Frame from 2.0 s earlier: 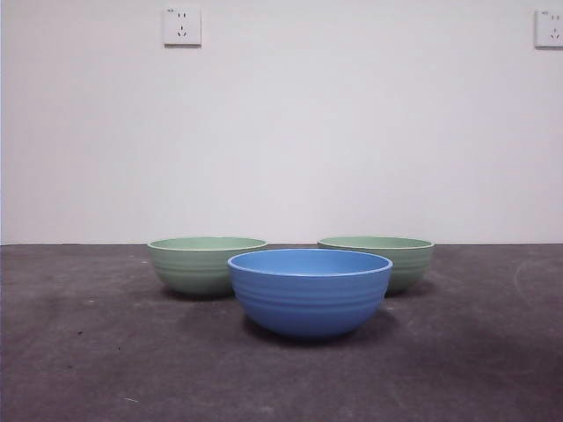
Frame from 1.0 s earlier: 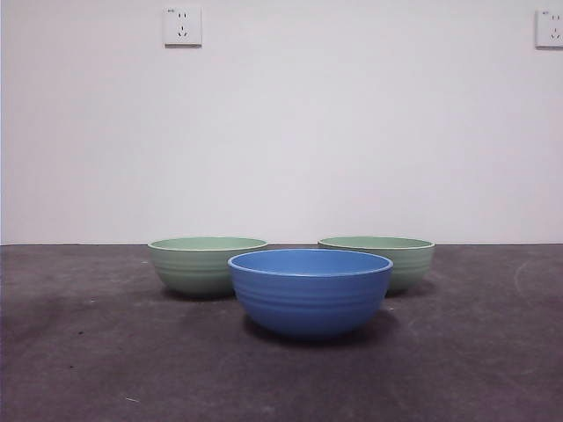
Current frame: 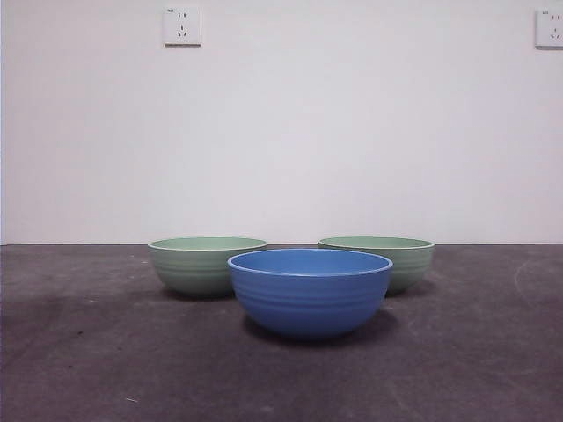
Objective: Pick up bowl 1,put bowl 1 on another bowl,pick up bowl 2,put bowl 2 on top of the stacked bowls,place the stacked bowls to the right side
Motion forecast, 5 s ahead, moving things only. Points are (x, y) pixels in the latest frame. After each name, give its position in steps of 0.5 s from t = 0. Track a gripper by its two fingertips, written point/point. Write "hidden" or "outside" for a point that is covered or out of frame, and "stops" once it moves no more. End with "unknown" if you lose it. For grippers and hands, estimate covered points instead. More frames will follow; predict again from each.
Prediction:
green bowl: (376, 265) (376, 265) (376, 265) (376, 265) (376, 262) (376, 254) (390, 183) (341, 217) (319, 254) (312, 269) (311, 271)
left gripper: outside outside outside outside outside outside outside outside outside (0, 90)/(37, 34) (26, 124)/(81, 70)
right gripper: outside outside (463, 76)/(539, 114) (408, 178)/(487, 211) (400, 230)/(461, 251) (415, 250)/(434, 257) (438, 181)/(448, 185) (392, 203)/(404, 207) (372, 239)/(384, 243) (352, 235)/(384, 242) (357, 134)/(406, 150)

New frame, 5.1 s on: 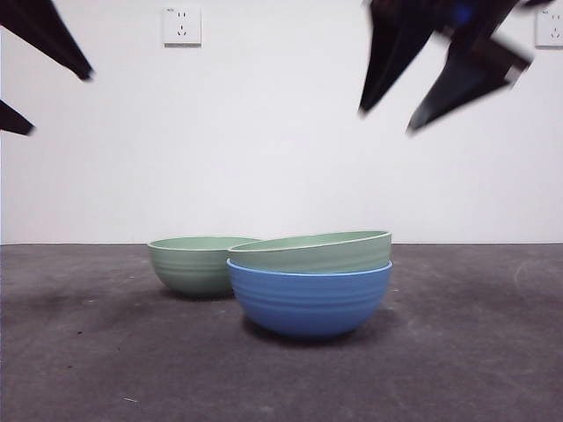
green bowl: (208, 266) (208, 266) (208, 266) (207, 266) (205, 250) (250, 179) (308, 240) (307, 252) (307, 252) (307, 252) (302, 251)
left gripper: (33, 132)/(91, 78) (95, 192)/(160, 165) (125, 253)/(191, 241) (137, 266)/(175, 255) (155, 253)/(162, 251) (196, 184)/(203, 181) (246, 240)/(262, 235) (228, 181)/(269, 166) (216, 115)/(264, 95) outside outside
right gripper: (362, 113)/(410, 131) outside outside outside outside outside outside outside (390, 122)/(469, 157) (343, 253)/(425, 285) (356, 269)/(389, 280)

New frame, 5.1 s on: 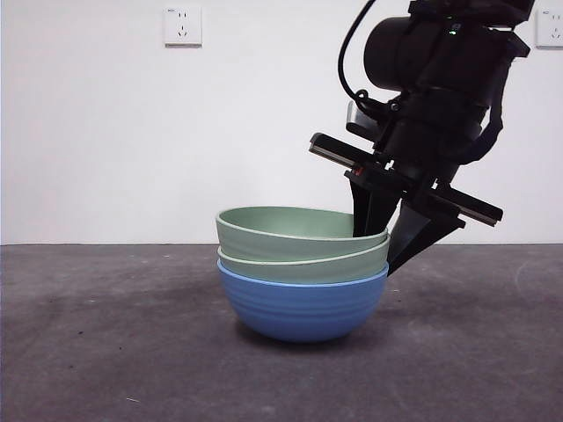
green bowl: (304, 274) (322, 229) (424, 248) (442, 252) (446, 252) (440, 253) stops
green bowl: (302, 251) (322, 207) (422, 227) (441, 235) (446, 235) (438, 239) stops
blue bowl: (303, 296) (321, 248) (423, 264) (441, 268) (445, 268) (440, 270) stops
right gripper: (359, 268)/(384, 277) (373, 224)/(398, 232) (466, 243)/(490, 251) (480, 253)/(504, 262) (481, 243)/(513, 258) (508, 162)/(545, 174) outside outside outside outside outside

